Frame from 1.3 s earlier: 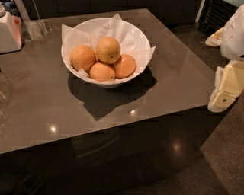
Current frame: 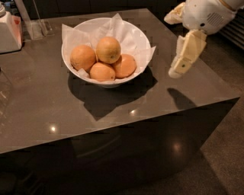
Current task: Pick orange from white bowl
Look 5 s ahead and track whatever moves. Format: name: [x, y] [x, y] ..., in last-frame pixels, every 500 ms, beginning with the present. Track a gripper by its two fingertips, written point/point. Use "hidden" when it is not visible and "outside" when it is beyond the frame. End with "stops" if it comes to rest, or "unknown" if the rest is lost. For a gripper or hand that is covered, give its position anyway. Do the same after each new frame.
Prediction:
yellowish orange: [108, 50] [108, 50] [108, 50] [108, 50] [108, 50] [108, 50] [108, 50] [108, 50] [108, 50] [108, 50] [111, 45]
robot gripper: [172, 75]/[165, 20] [162, 68]/[155, 16] [156, 67]/[149, 16] [137, 67]/[126, 22] [124, 67]/[111, 26] [121, 65]/[108, 28] [118, 67]/[104, 33] [113, 68]/[103, 36] [107, 64]/[103, 40] [107, 63]/[103, 40] [109, 59]/[106, 34]

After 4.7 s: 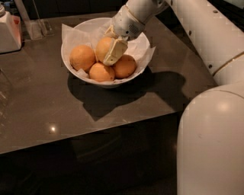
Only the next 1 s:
yellowish orange: [108, 50] [112, 45] [116, 43]
robot gripper: [106, 63]/[103, 40] [110, 60]/[106, 32] [113, 62]/[108, 29]

